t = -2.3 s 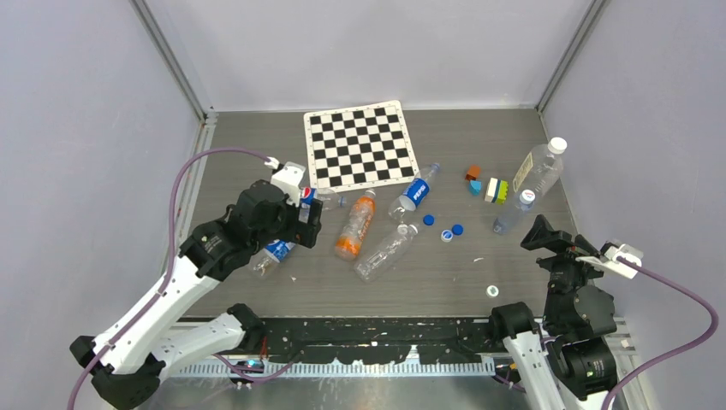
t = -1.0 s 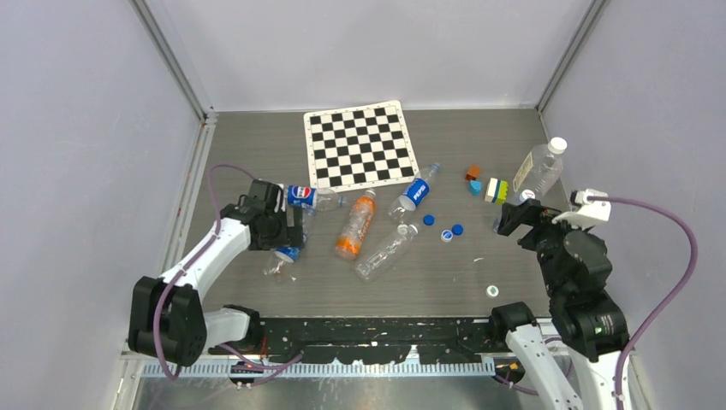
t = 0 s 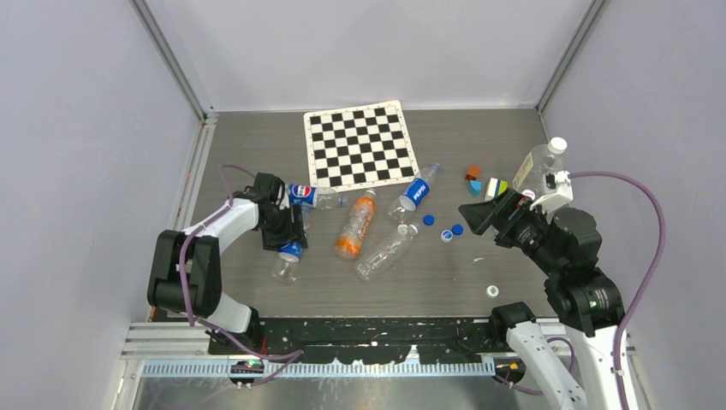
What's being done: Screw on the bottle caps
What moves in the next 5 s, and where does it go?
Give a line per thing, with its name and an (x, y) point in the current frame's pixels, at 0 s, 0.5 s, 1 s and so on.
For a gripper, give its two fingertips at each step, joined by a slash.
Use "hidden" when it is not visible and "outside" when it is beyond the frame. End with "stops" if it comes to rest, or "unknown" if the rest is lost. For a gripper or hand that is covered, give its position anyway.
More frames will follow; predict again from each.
clear bottle with blue label: (293, 246) (292, 240) (292, 204) (292, 192) (294, 197) (296, 202) (297, 202) (298, 202) (299, 203) (299, 204) (313, 218)
robot's left gripper: (285, 249)/(305, 244) (289, 237)/(304, 236) (289, 208)/(302, 214) (289, 192)/(301, 201) (296, 204)/(306, 213) (296, 202)/(306, 211) (297, 203)/(306, 212) (298, 203)/(307, 212) (299, 205)/(308, 214) (301, 206)/(309, 215) (311, 217)/(319, 229)
robot's right gripper: (462, 206)/(488, 214) (449, 206)/(478, 217) (436, 203)/(467, 209) (430, 212)/(450, 215) (425, 211)/(441, 216) (426, 215)/(439, 220) (425, 217)/(437, 221) (425, 217)/(436, 221) (423, 217)/(436, 222) (425, 219)/(434, 222) (426, 208)/(437, 211)

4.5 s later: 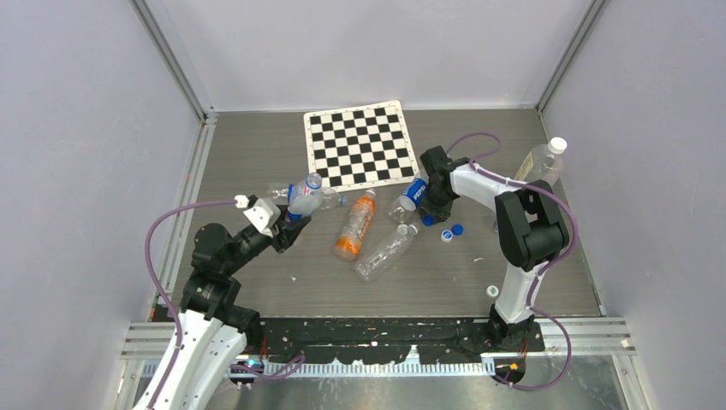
clear bottle with blue label: (299, 204) (315, 219) (325, 233) (328, 239) (331, 243) (331, 244) (333, 249) (334, 253) (334, 253) (333, 252) (332, 246)
blue bottle cap: (429, 220) (420, 209) hidden hidden (354, 233) (354, 235) (355, 240) (355, 243) (355, 242) (355, 239) (354, 232)
robot's left gripper: (301, 206)/(310, 215) (312, 218)/(320, 230) (322, 231)/(327, 243) (326, 238)/(330, 249) (328, 241)/(332, 252) (329, 243)/(332, 254) (330, 247)/(333, 258) (333, 252)/(336, 264) (333, 256)/(336, 266) (331, 255)/(333, 265) (328, 245)/(332, 255)
robot's right gripper: (425, 219)/(434, 222) (424, 206)/(435, 208) (390, 219)/(400, 215) (370, 235)/(378, 226) (359, 233)/(366, 224) (355, 237)/(361, 227) (356, 242)/(361, 232) (357, 248)/(360, 238) (358, 245)/(362, 235) (356, 244)/(360, 234) (352, 230)/(359, 222)

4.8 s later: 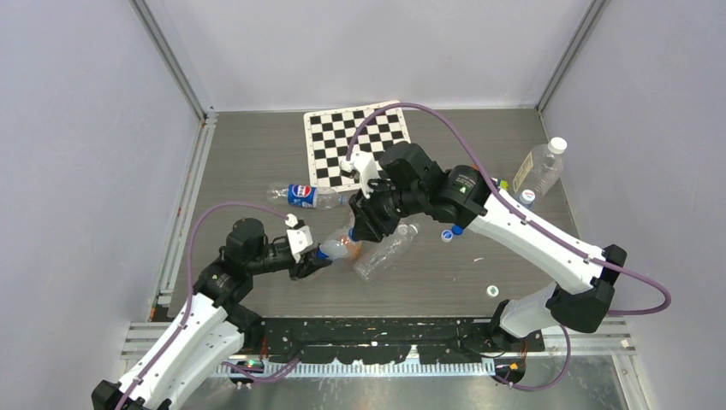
clear bottle with blue label: (331, 248) (332, 241) (333, 234) (333, 230) (331, 226) (330, 219) (332, 217) (334, 218) (334, 215) (334, 212) (334, 209)
blue bottle cap: (354, 234) (353, 228) (353, 221) (353, 220) (353, 216) (353, 208) (358, 208) (360, 211) (359, 207) (359, 202) (359, 198)
robot's left gripper: (329, 249)/(332, 260) (329, 238)/(333, 248) (330, 234)/(334, 244) (327, 228)/(331, 238) (327, 224)/(331, 234) (327, 217)/(332, 226) (328, 211)/(332, 221) (330, 213)/(335, 223) (327, 212)/(332, 221) (325, 209)/(330, 218) (323, 206)/(329, 215)
robot's right gripper: (354, 237)/(360, 227) (350, 222)/(358, 214) (351, 219)/(359, 213) (353, 222)/(361, 216) (351, 214)/(360, 209) (350, 205)/(361, 203) (354, 203)/(364, 204) (358, 209)/(368, 208) (355, 202)/(366, 204) (356, 197)/(365, 203) (357, 194)/(364, 203)

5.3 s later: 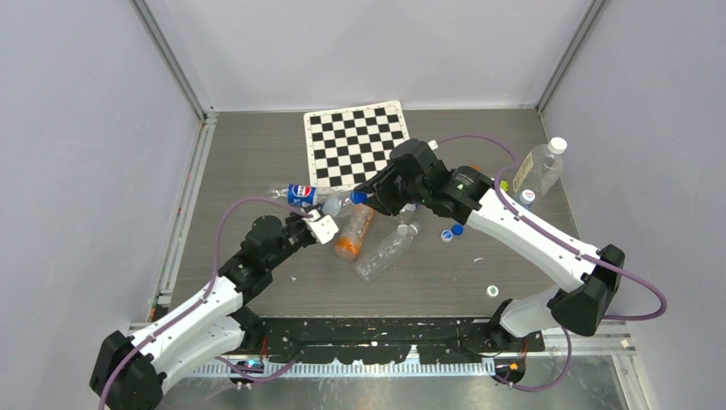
clear bottle with blue label: (334, 207) (334, 207) (336, 206) (336, 206) (335, 205) (333, 204) (332, 204) (331, 204) (331, 204) (335, 209) (350, 223)
blue bottle cap: (358, 197) (356, 197) (390, 207) (413, 235) (417, 261) (420, 277) (420, 277) (420, 277) (418, 276) (404, 257) hidden
robot's left gripper: (322, 205)/(327, 213) (320, 207)/(326, 215) (321, 204)/(327, 213) (317, 209)/(322, 218) (315, 208)/(320, 217) (313, 207)/(319, 216) (313, 206)/(319, 215) (312, 206)/(318, 215) (313, 206)/(318, 215) (317, 208)/(322, 217) (335, 223)/(339, 232)
robot's right gripper: (357, 192)/(363, 202) (355, 193)/(362, 203) (390, 186)/(398, 193) (418, 258)/(429, 257) (416, 279)/(426, 276) (411, 269)/(435, 271) (413, 261)/(431, 274) (416, 270)/(428, 281) (417, 272)/(424, 279) (402, 254)/(412, 259) (393, 218)/(404, 216)

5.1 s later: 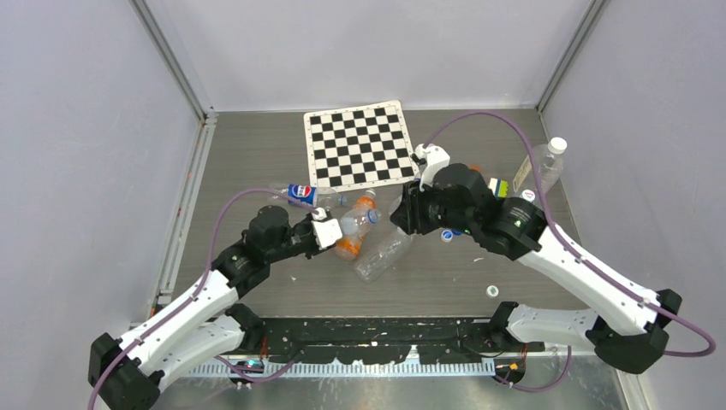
clear bottle with blue label: (352, 224) (356, 238) (358, 246) (356, 249) (356, 251) (352, 254) (349, 253) (348, 242) (346, 229) (344, 216) (344, 202)
blue bottle cap: hidden hidden (390, 241) (385, 242) (384, 242) (383, 239) (381, 237) (375, 228) (369, 217) (365, 202) (366, 187)
robot's left gripper: (338, 224)/(341, 234) (347, 241)/(348, 252) (348, 245)/(349, 256) (348, 248)/(348, 259) (348, 251)/(349, 261) (347, 256)/(348, 266) (345, 256)/(346, 267) (343, 244)/(345, 255) (337, 232)/(340, 242) (333, 218)/(338, 227) (330, 205)/(336, 213)
robot's right gripper: (394, 217)/(404, 213) (394, 233)/(397, 221) (387, 248)/(387, 234) (384, 248)/(383, 235) (383, 247)/(382, 234) (383, 244)/(381, 231) (381, 243)/(378, 231) (375, 232)/(374, 220) (369, 221)/(371, 212) (361, 199)/(368, 193) (362, 180)/(371, 181)

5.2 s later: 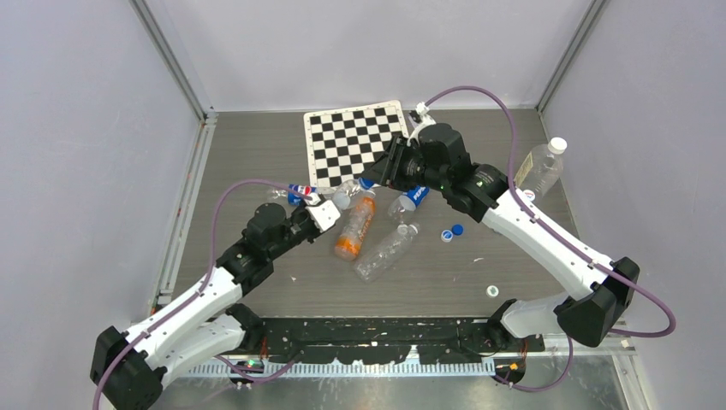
clear bottle with blue label: (344, 198) (345, 195) (346, 196) (348, 198) (353, 206) (355, 210) (356, 214) (357, 217) stops
blue bottle cap: (366, 182) (369, 179) (370, 180) (372, 182) (378, 188) (381, 192) (384, 197) stops
robot's left gripper: (331, 202)/(337, 211) (330, 197)/(336, 206) (331, 198)/(337, 206) (333, 202)/(339, 210) (344, 209)/(349, 218) (351, 212)/(355, 222) (352, 215)/(356, 225) (354, 218)/(358, 228) stops
robot's right gripper: (364, 176)/(373, 178) (367, 173)/(375, 178) (368, 172)/(378, 177) (369, 176)/(378, 178) (379, 180)/(386, 179) (379, 187)/(384, 183) (380, 192)/(384, 188) (386, 198)/(390, 193) (384, 199)/(388, 193) stops

